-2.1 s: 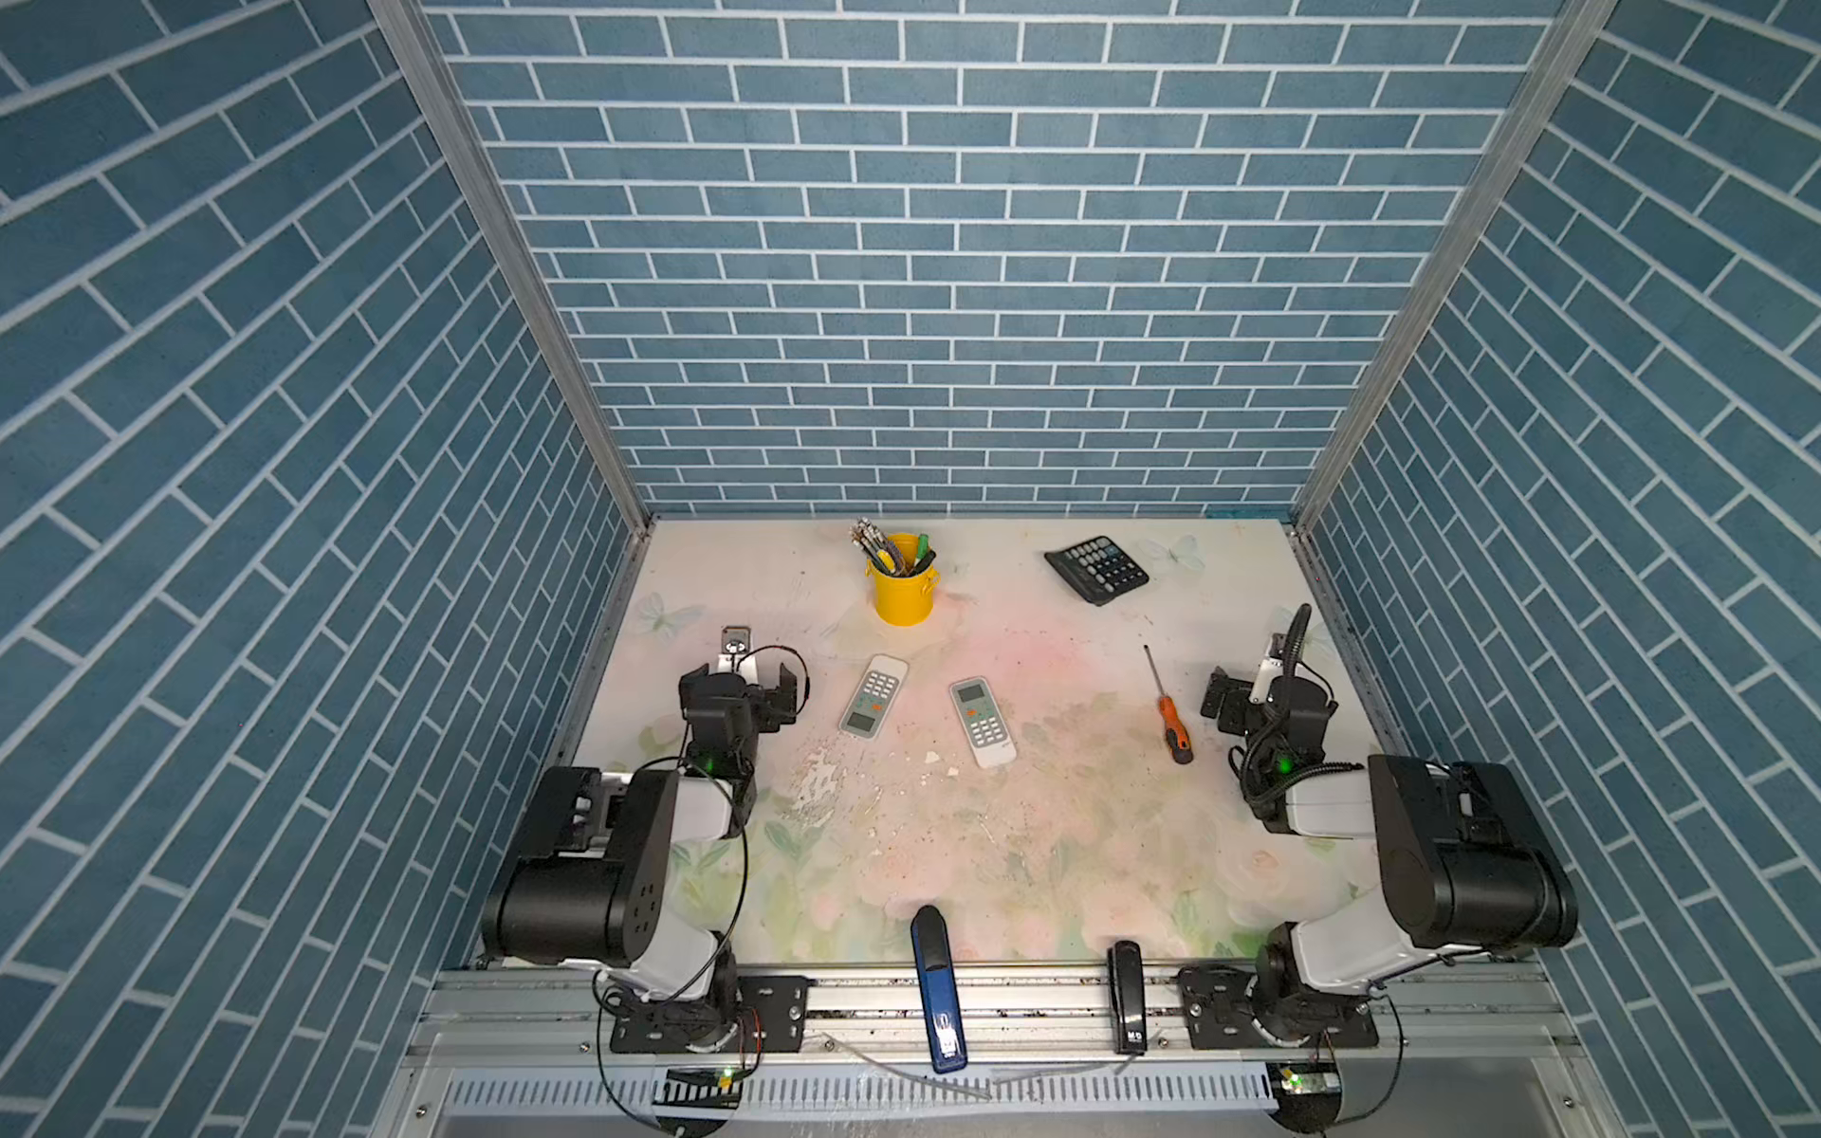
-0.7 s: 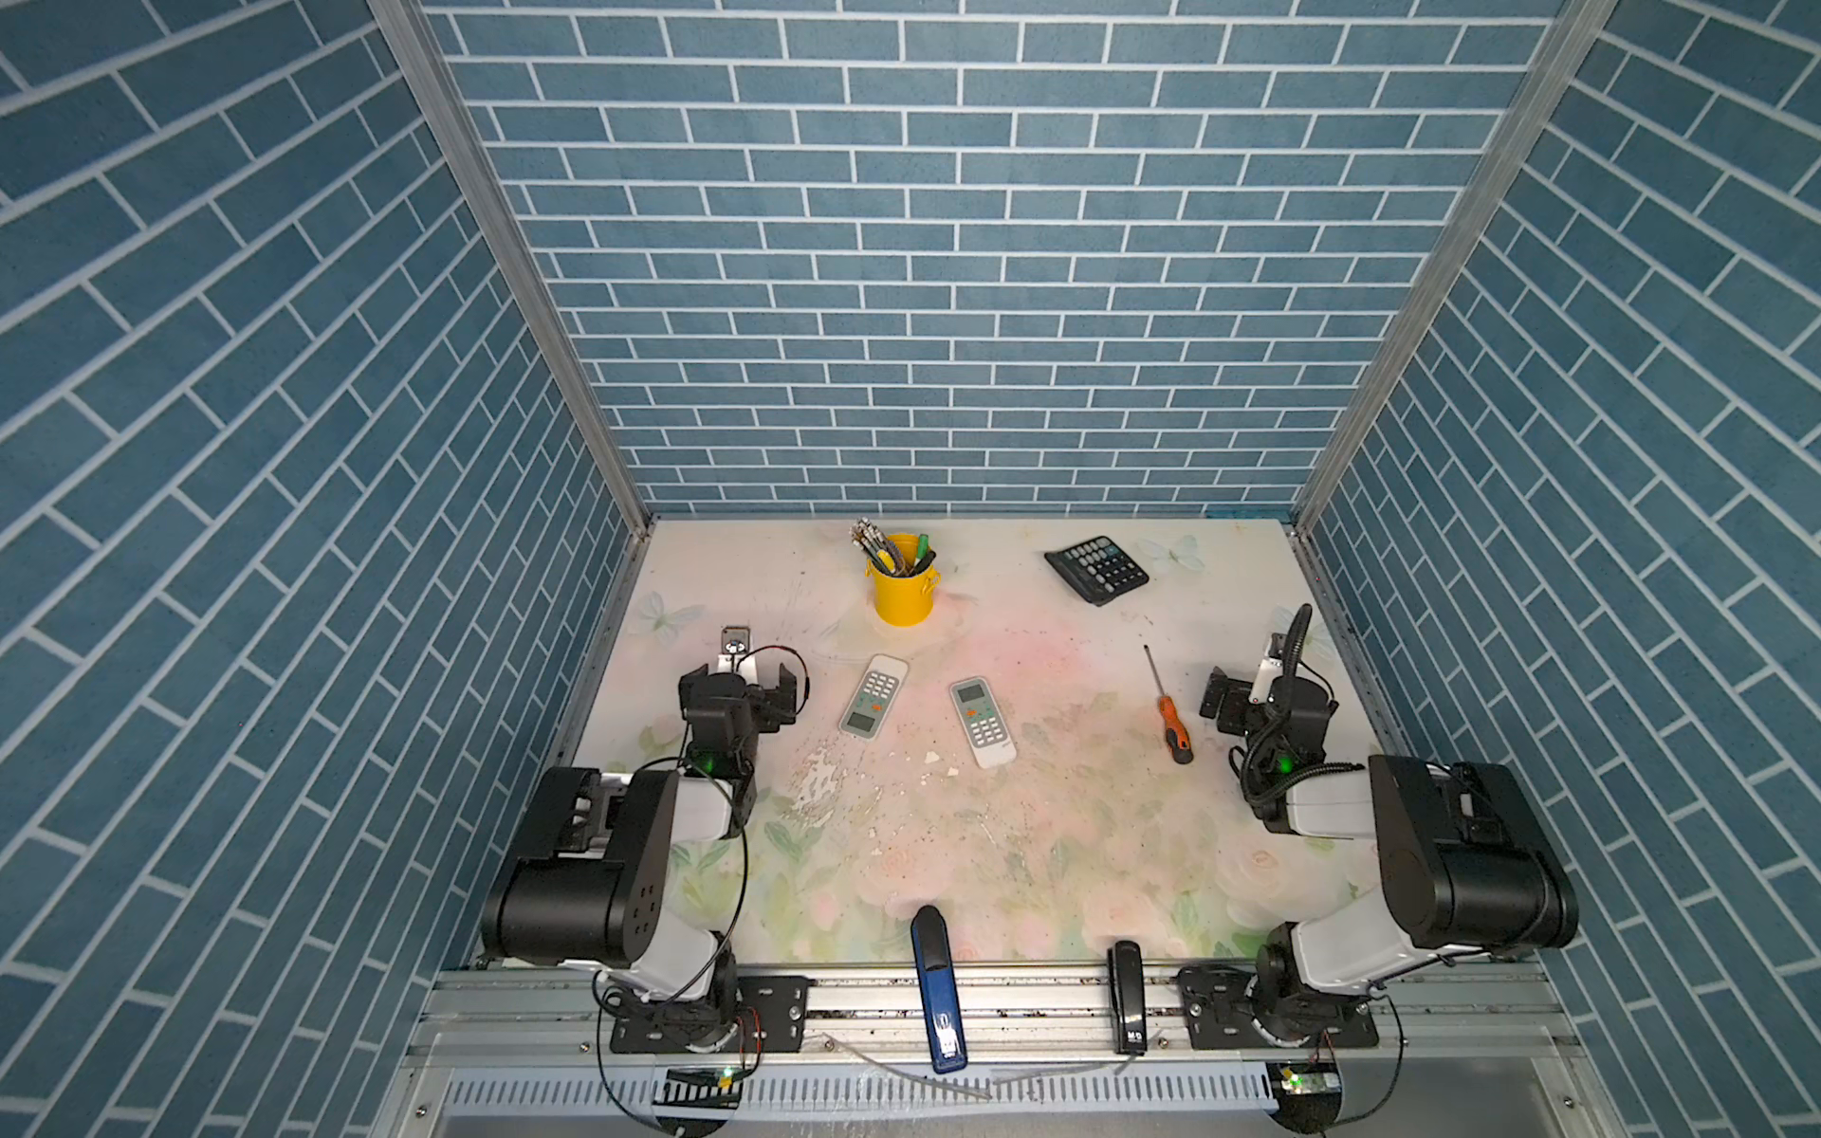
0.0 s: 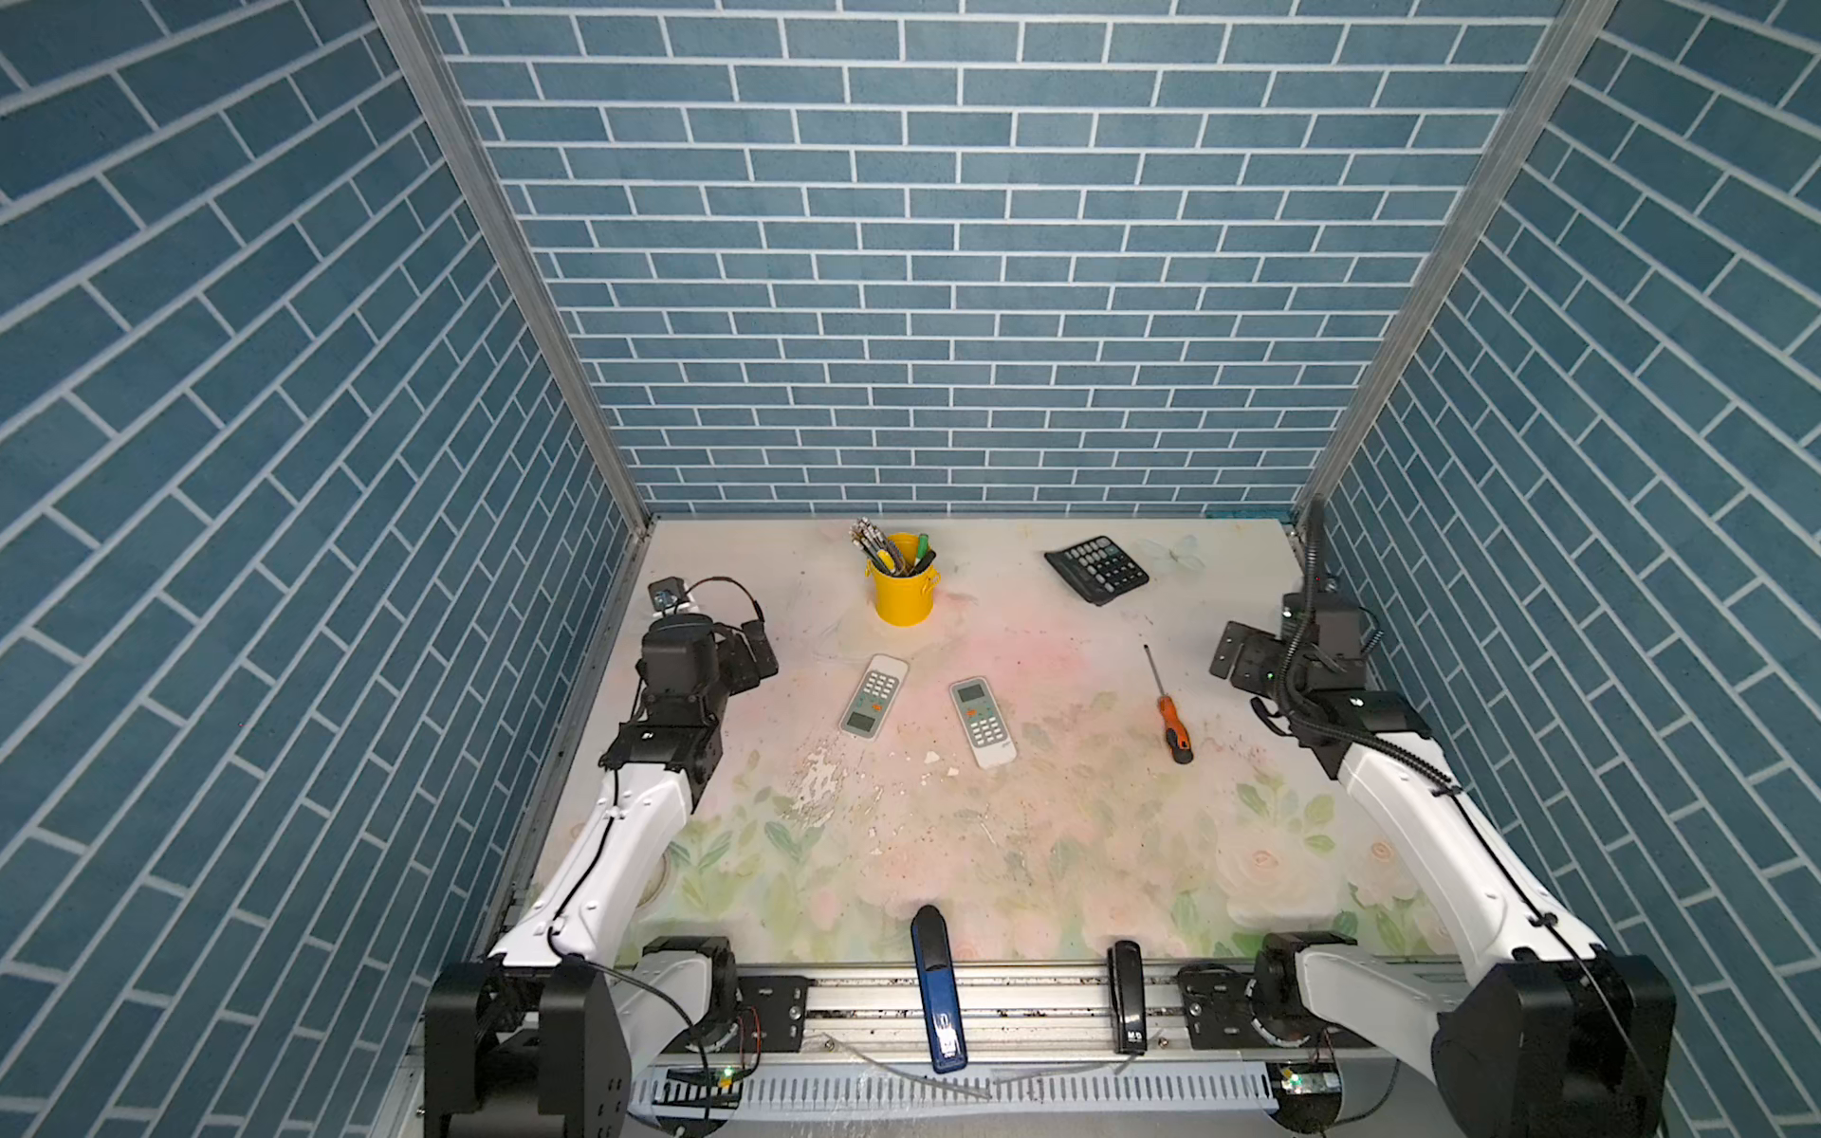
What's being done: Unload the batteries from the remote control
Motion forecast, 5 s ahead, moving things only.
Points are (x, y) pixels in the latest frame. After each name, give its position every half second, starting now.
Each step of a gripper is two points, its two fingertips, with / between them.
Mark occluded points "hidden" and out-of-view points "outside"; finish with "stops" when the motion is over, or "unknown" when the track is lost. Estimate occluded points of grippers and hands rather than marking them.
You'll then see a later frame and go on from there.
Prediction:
white remote control: (984, 723) (984, 723) (984, 723) (984, 723) (984, 723) hidden hidden (990, 714) (990, 710) (987, 688) (985, 667)
robot's left gripper: (684, 650)/(755, 626) (690, 694)/(759, 664) (697, 709)/(765, 679) (701, 707)/(768, 677) (702, 704)/(768, 673) (718, 707)/(781, 677) (789, 707)/(837, 681) (879, 690)/(908, 666) (939, 663)/(958, 639) (955, 666)/(971, 646) (962, 665)/(975, 649)
robot's right gripper: (1227, 640)/(1303, 665) (1065, 679)/(1130, 671) (966, 715)/(1026, 695) (964, 741)/(1017, 722) (961, 753)/(1008, 736) (966, 753)/(1002, 742) (971, 756)/(1006, 744) (984, 742)/(1019, 728) (986, 742)/(1021, 727) (982, 720)/(1018, 706) (978, 701)/(1013, 687)

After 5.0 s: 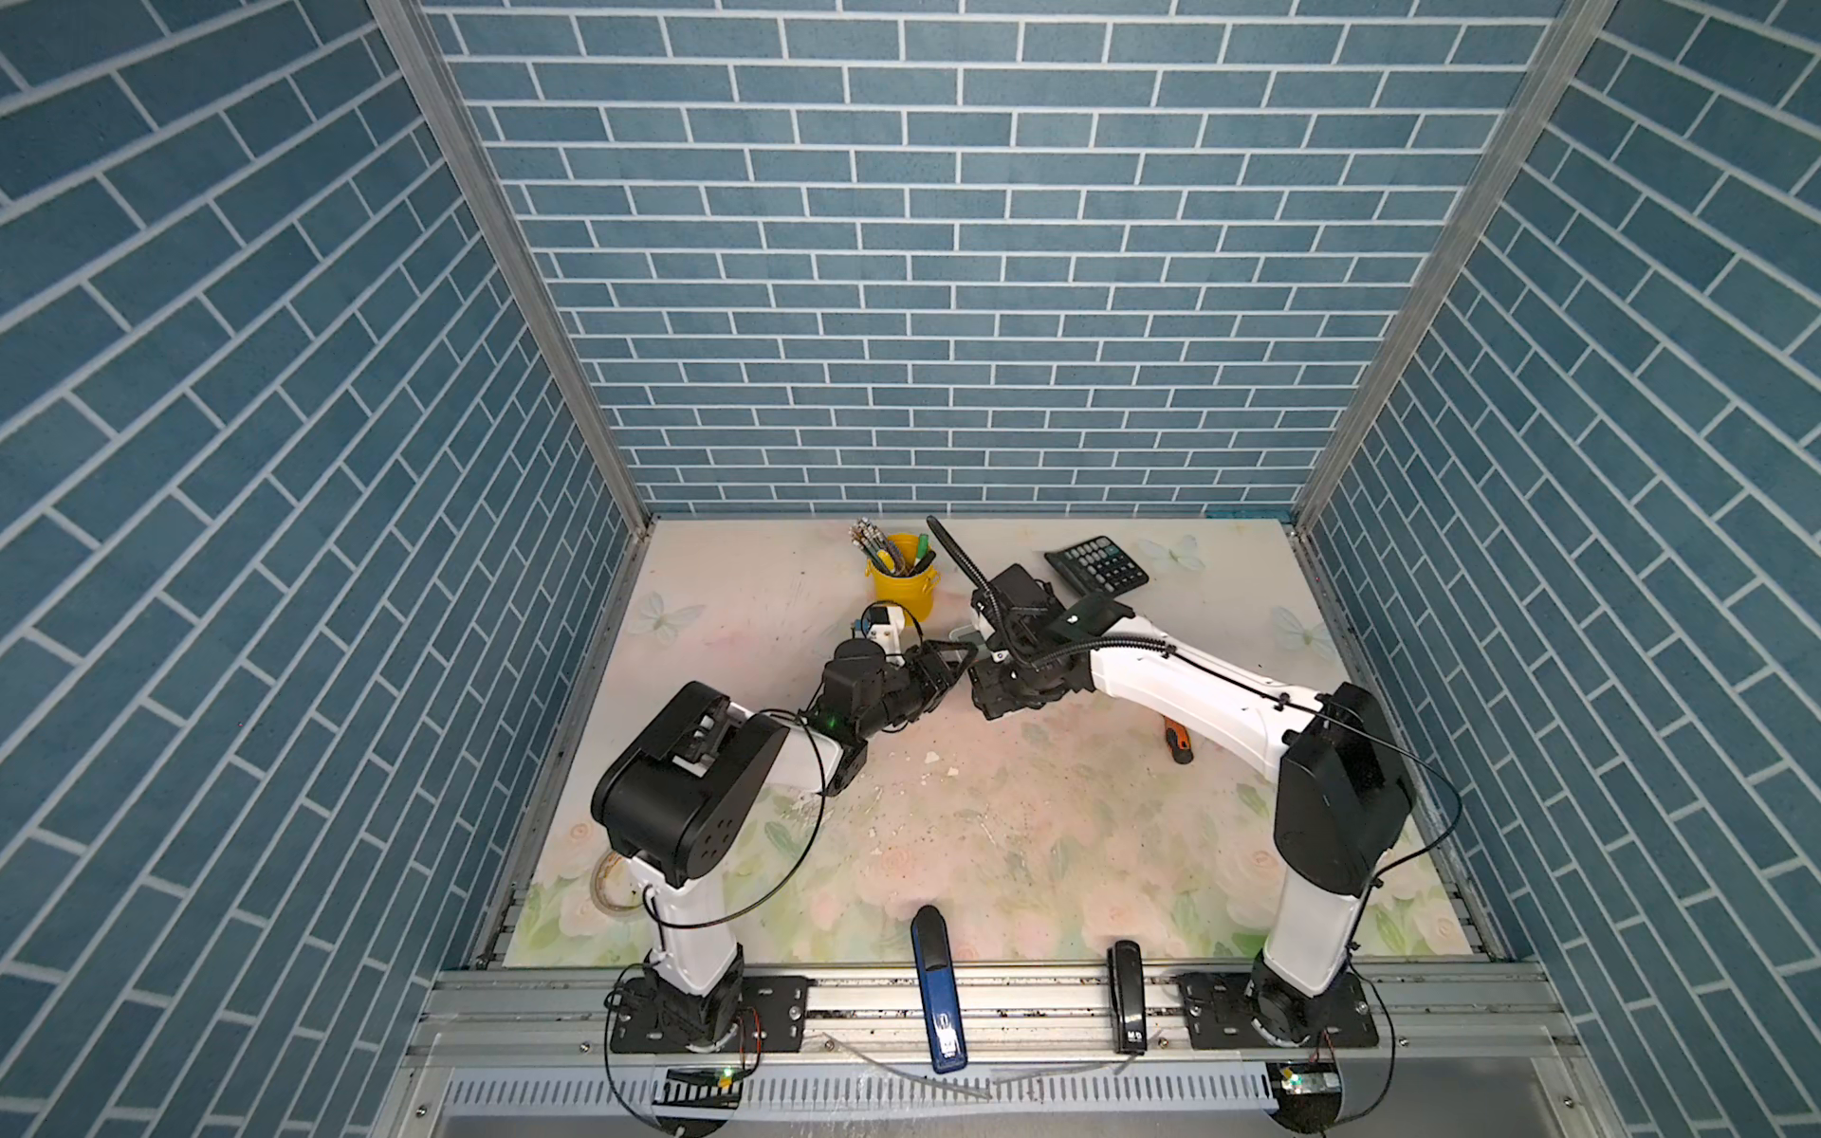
white remote control: (984, 666) (982, 659) (981, 655) (980, 644) (972, 613) (973, 592) (978, 580) (976, 572) (977, 578) (984, 600) (1027, 611)
robot's left gripper: (963, 664)/(975, 648) (971, 642)/(978, 633) (974, 639)/(978, 634) (978, 622)/(981, 618) (954, 581)/(956, 577) (953, 550)/(954, 547) (964, 549)/(965, 546) (965, 541)/(965, 538) (972, 549)/(973, 540) (969, 562)/(972, 551) (922, 596)/(930, 578)
robot's right gripper: (977, 700)/(1012, 686) (972, 699)/(1007, 685) (974, 697)/(1008, 684) (962, 681)/(1013, 662) (1005, 644)/(1050, 637) (992, 616)/(1018, 617) (985, 607)/(1002, 608) (990, 599)/(998, 600) (992, 604)/(994, 605) (999, 622)/(1004, 622) (1043, 633)/(1051, 631)

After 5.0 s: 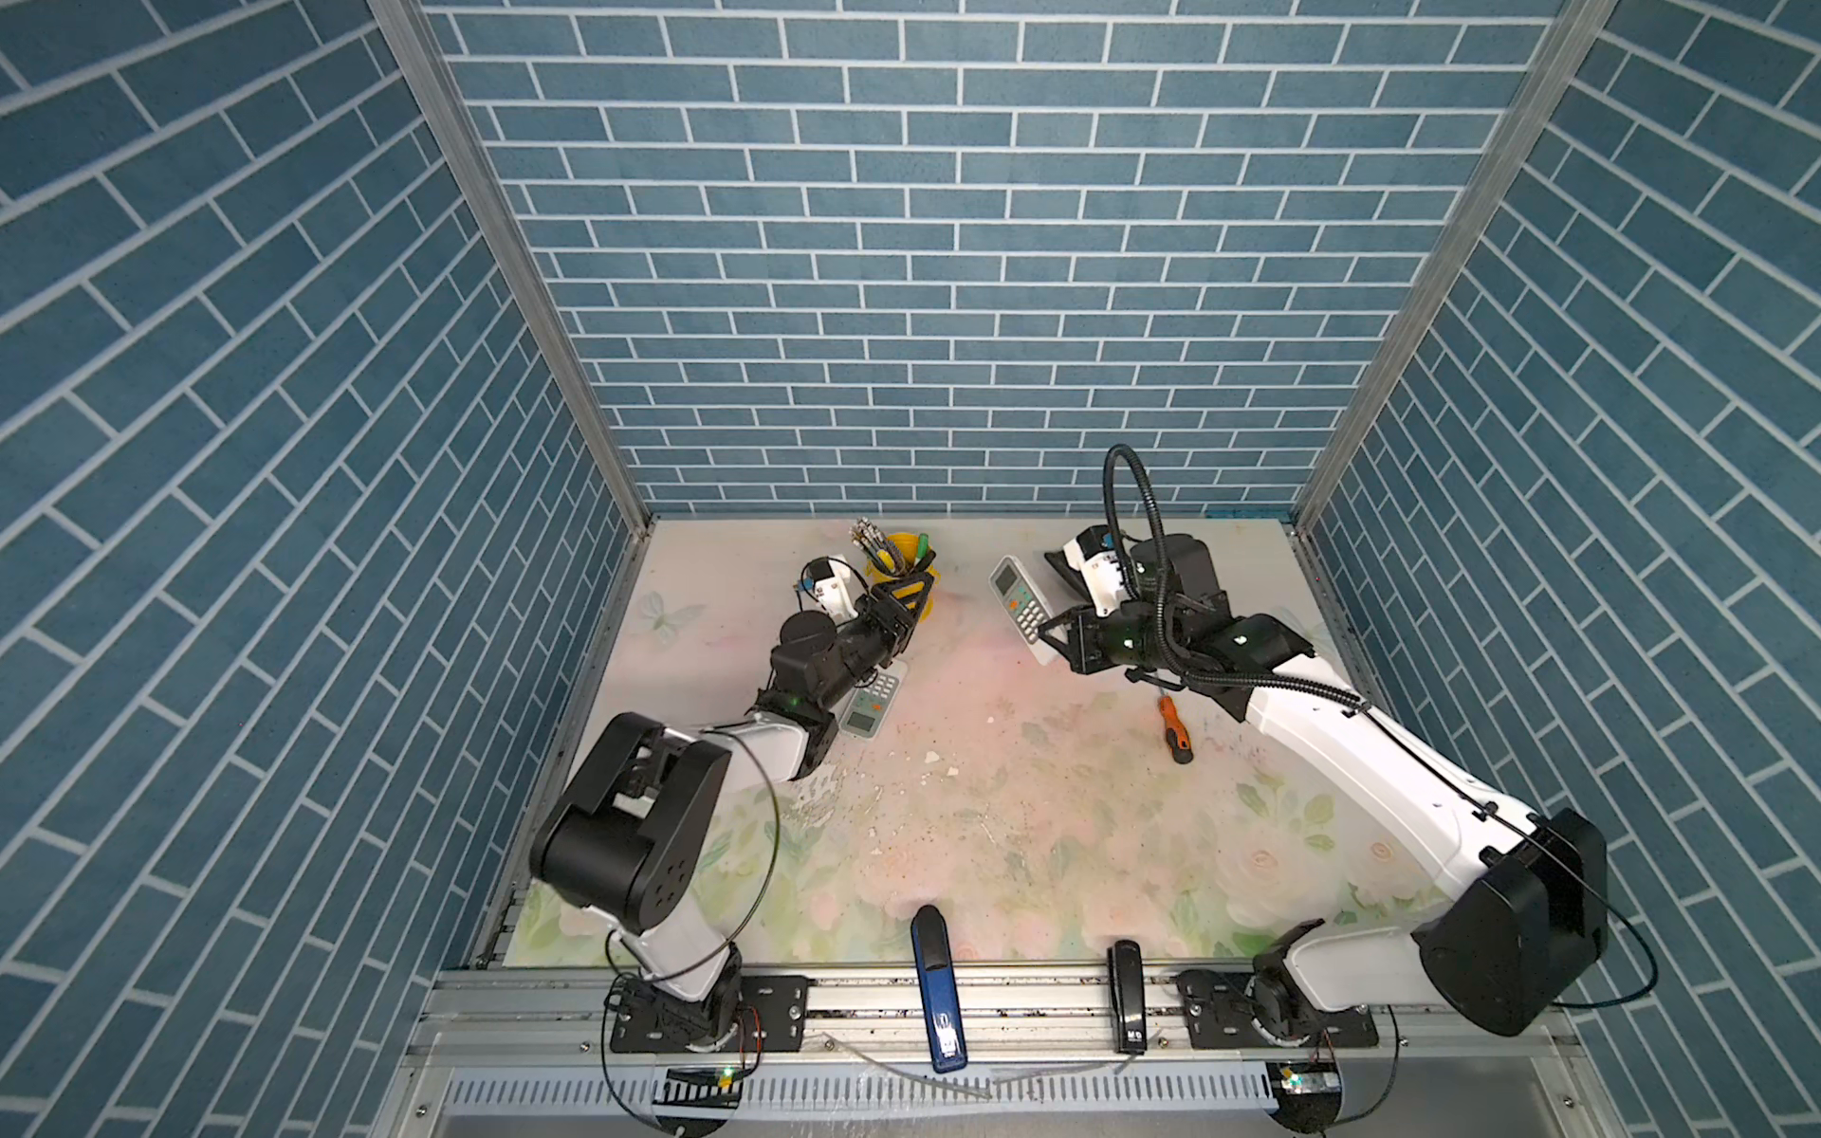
white remote control: (1027, 609) (1009, 630) (956, 643) (954, 643) (949, 645) (945, 648) (958, 633) (975, 613) (992, 593) (994, 580) (990, 575)
small white battery cover: hidden hidden hidden hidden hidden hidden hidden (1013, 643) (1029, 622) (1031, 608) (1028, 603)
robot's left gripper: (924, 594)/(930, 577) (903, 592)/(932, 567) (932, 640)/(959, 611) (954, 648)/(974, 626) (963, 647)/(973, 634) (967, 636)/(975, 624) (975, 635)/(980, 628) (970, 601)/(974, 594) (970, 562)/(972, 557) (966, 550)/(968, 546) (963, 548)/(965, 544)
robot's right gripper: (1040, 632)/(1047, 630) (1039, 659)/(1046, 653) (1008, 685)/(1014, 677) (998, 682)/(1004, 674) (997, 684)/(1003, 675) (994, 680)/(1003, 666) (976, 683)/(997, 650) (996, 691)/(1029, 654) (1022, 638)/(1051, 642) (1022, 595)/(1043, 607) (1021, 593)/(1030, 601)

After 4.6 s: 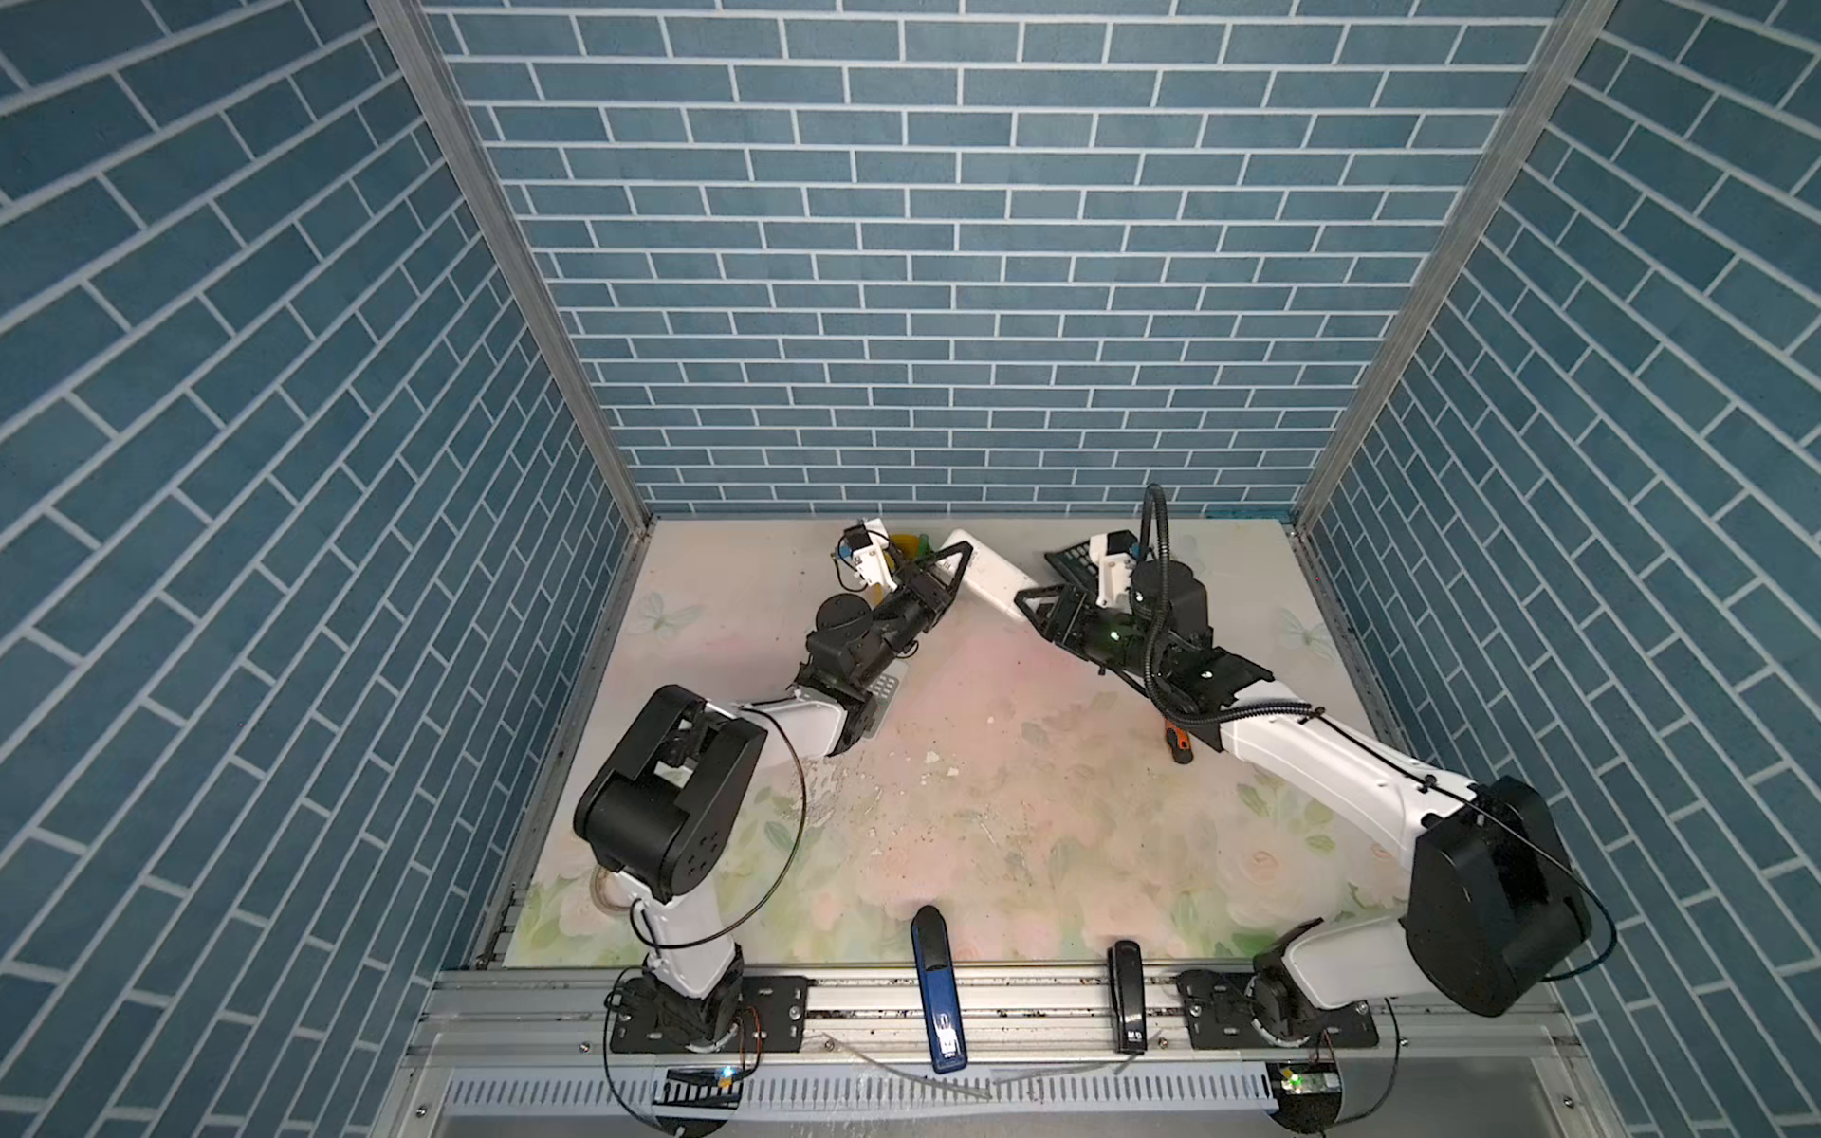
white remote control: (993, 578) (989, 575) (985, 572) (985, 574) (987, 576) (985, 599) (980, 653) (974, 706) (964, 739) (957, 752) (953, 763)
robot's left gripper: (966, 550)/(968, 546) (961, 546)/(963, 543) (964, 548)/(966, 545) (967, 549)/(968, 545) (967, 550)/(969, 547) (964, 551)/(966, 548) (946, 578)/(949, 574) (951, 678)/(957, 674) (942, 724)/(949, 720) (927, 739)/(938, 732) (919, 759)/(933, 749)
robot's right gripper: (1019, 596)/(1037, 608) (1021, 592)/(1029, 598) (1019, 591)/(1028, 598) (1017, 588)/(1031, 599) (1023, 597)/(1037, 608) (1031, 603)/(1037, 607) (1062, 618)/(1065, 620) (1086, 667)/(1090, 668) (1081, 676)/(1085, 676) (1068, 679)/(1086, 681) (1058, 683)/(1079, 685)

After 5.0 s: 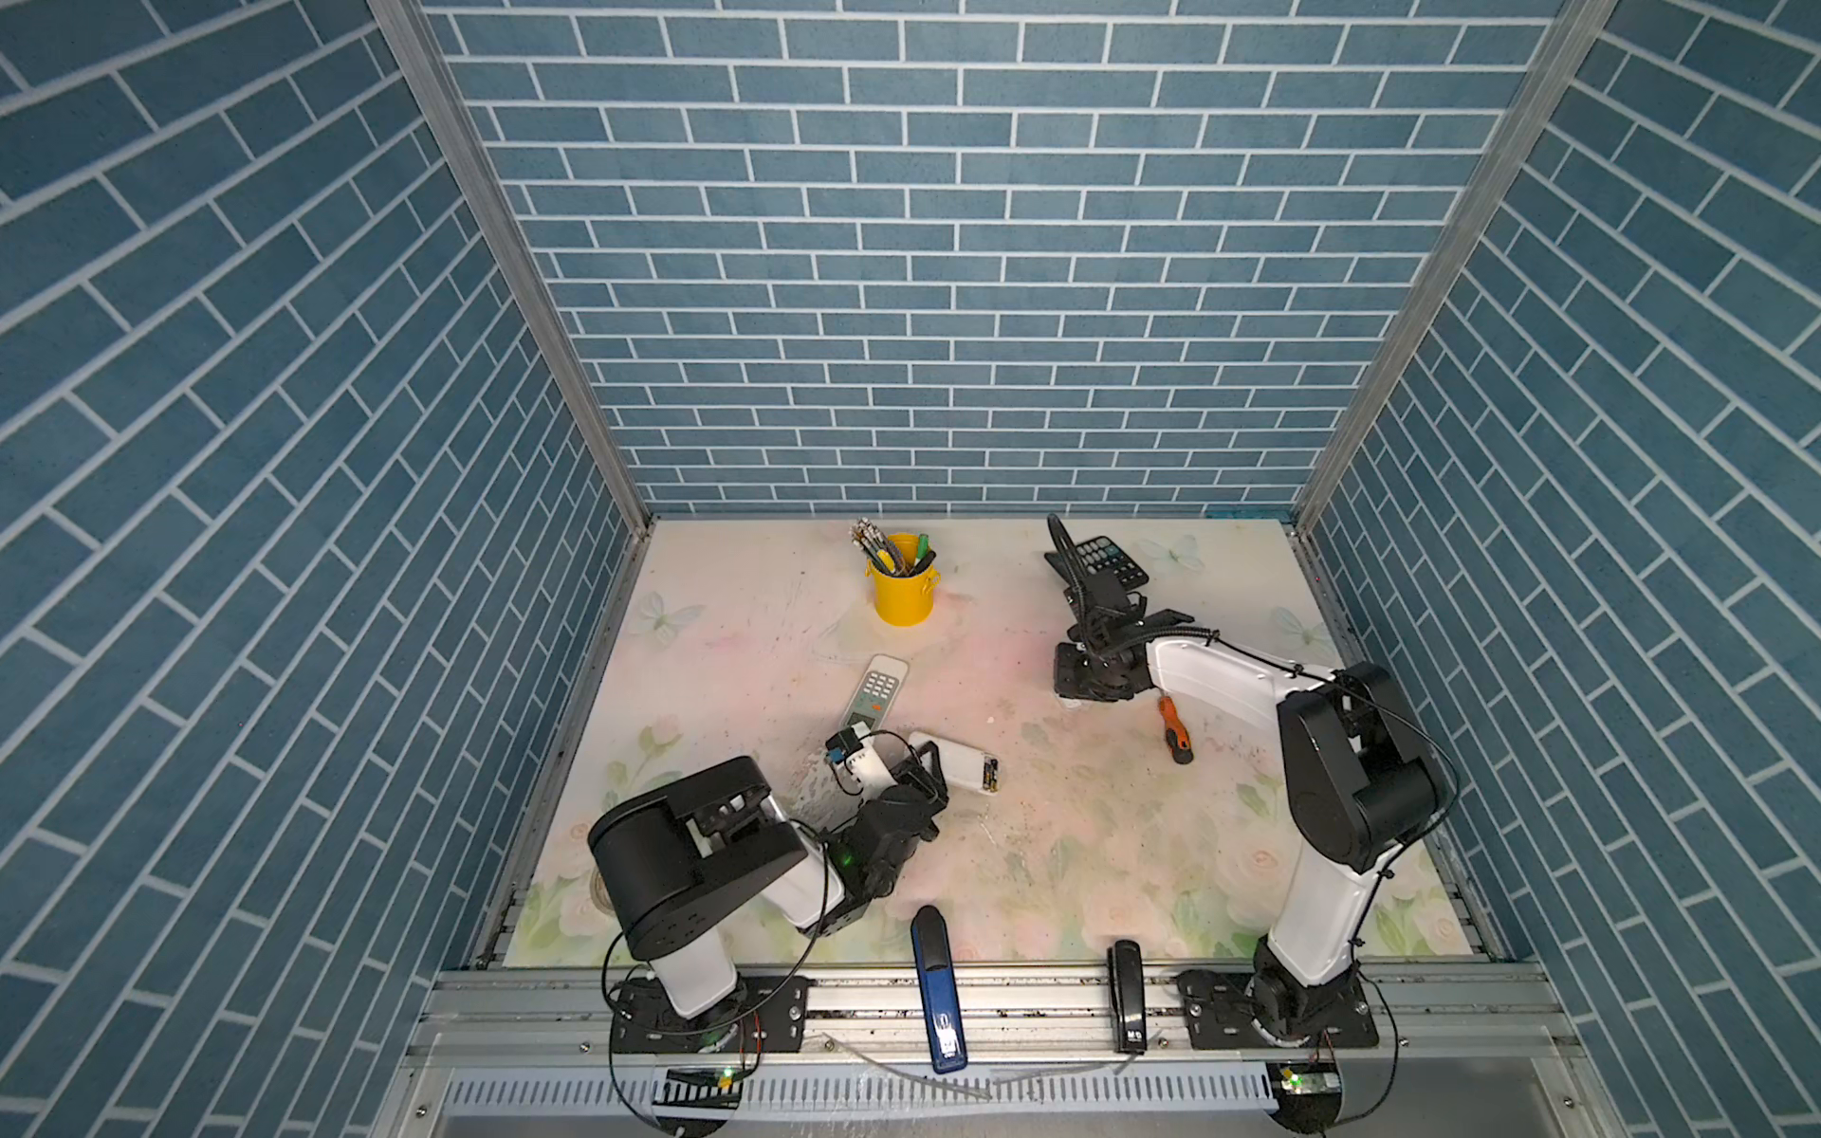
orange-handled screwdriver: (1169, 711) (1169, 711) (1169, 711) (1169, 711) (1169, 711) (1168, 711) (1136, 699) (1064, 670) (1041, 658) stops
robot's left gripper: (920, 757)/(934, 747) (914, 776)/(931, 764) (891, 780)/(914, 764) (870, 707)/(911, 692) (857, 672)/(916, 656) (848, 645)/(912, 636) (867, 652)/(929, 644) (956, 673)/(1008, 663) (1009, 676)/(1044, 667) (1039, 659)/(1055, 655) (1049, 646)/(1057, 642)
robot's right gripper: (1059, 683)/(1079, 685) (1057, 677)/(1078, 679) (1063, 664)/(1085, 667) (1126, 687)/(1161, 691) (1160, 717)/(1201, 722) (1158, 741)/(1185, 743) (1150, 729)/(1171, 730) (1073, 719)/(1092, 712) (1053, 717)/(1072, 708) stops

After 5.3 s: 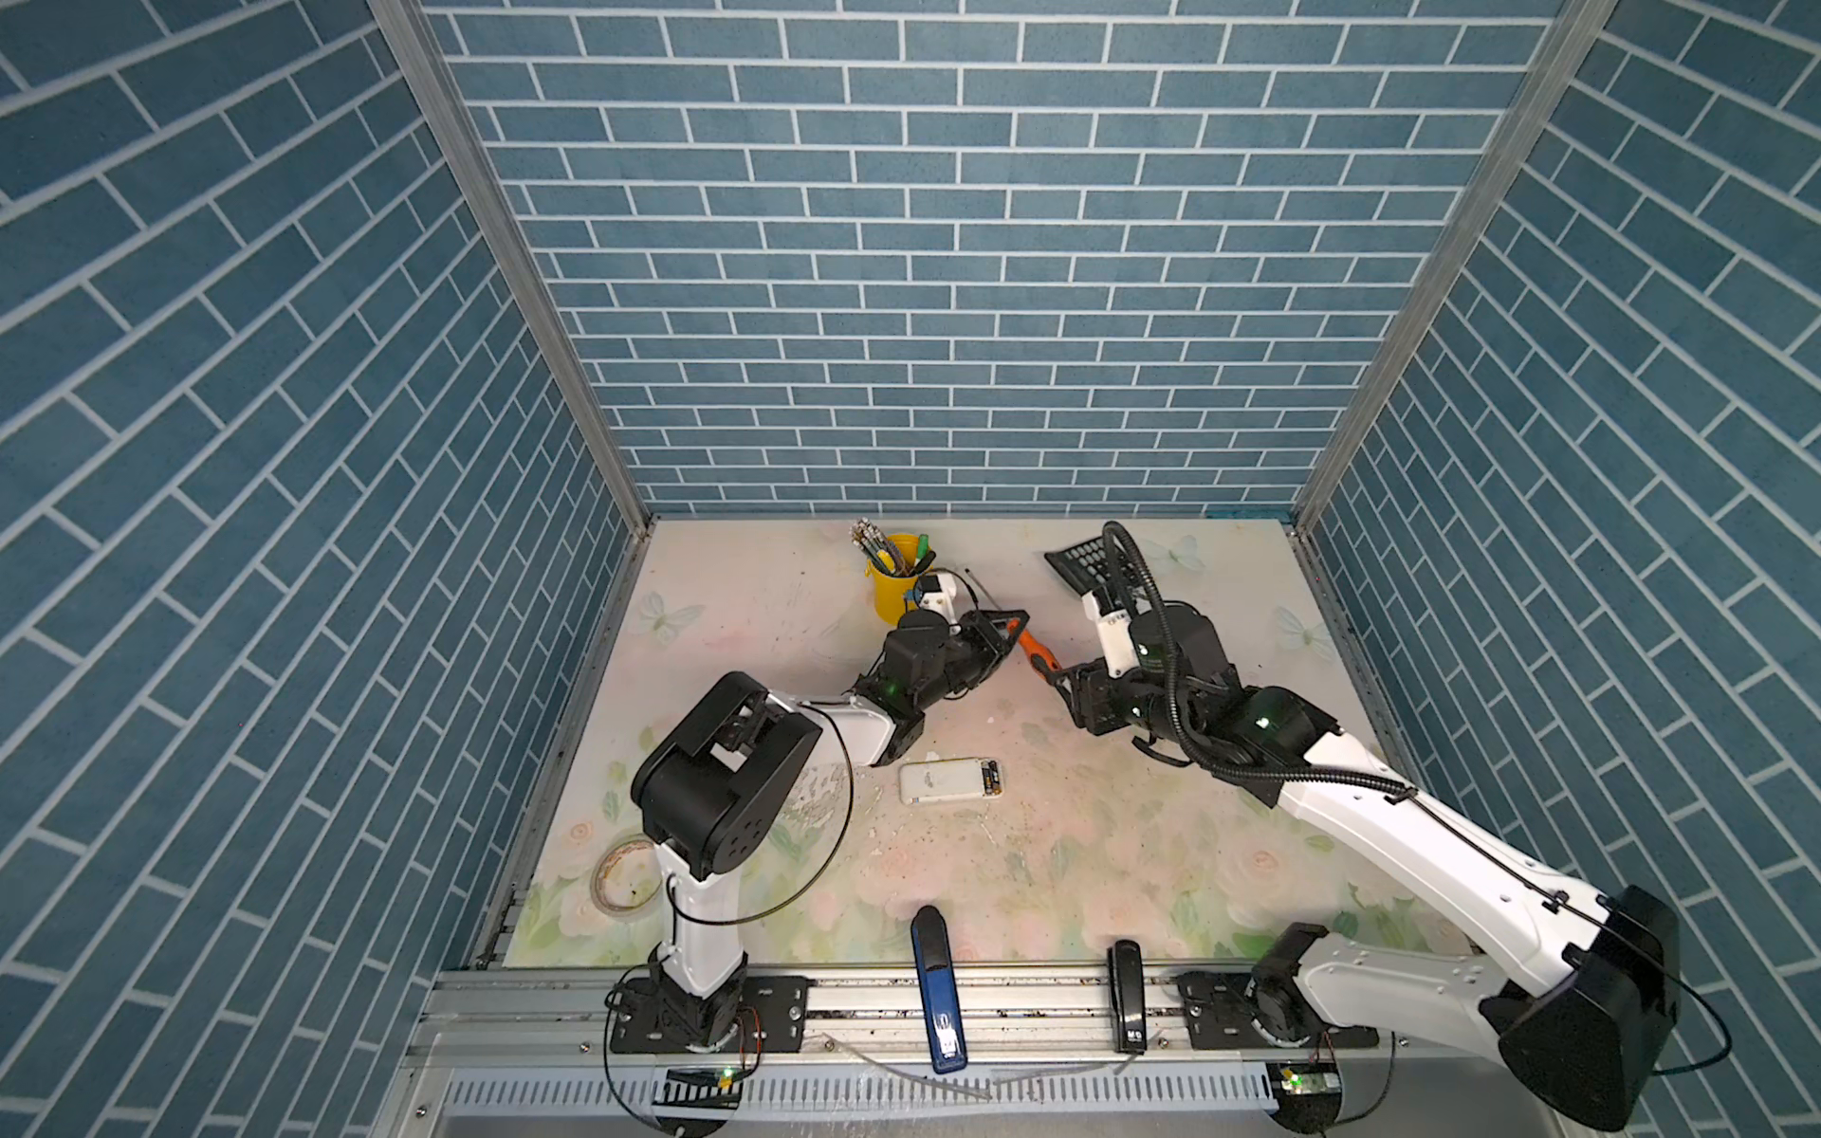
orange-handled screwdriver: (1021, 632) (1039, 569) (1050, 575) (1055, 575) (1060, 575) (1058, 584) (1066, 598) (1102, 621) (1103, 677) (1095, 715) (1088, 724)
robot's left gripper: (1022, 622)/(1027, 615) (1031, 551)/(1034, 543) (1047, 562)/(1051, 553) (1065, 561)/(1067, 551) (1071, 570)/(1072, 560) (1070, 571)/(1071, 561) (1062, 598)/(1063, 589) (975, 625)/(982, 606) (922, 659)/(930, 656) (944, 719)/(948, 719) (943, 754)/(946, 754)
robot's right gripper: (1054, 678)/(1094, 666) (1053, 631)/(1090, 623) (1052, 611)/(1084, 603) (1053, 597)/(1082, 590) (1054, 592)/(1078, 587) (1058, 590)/(1073, 587) (1058, 619)/(1072, 615) (1105, 636)/(1121, 633) (1102, 703)/(1119, 699) (1098, 732)/(1114, 727) (1093, 735)/(1110, 729)

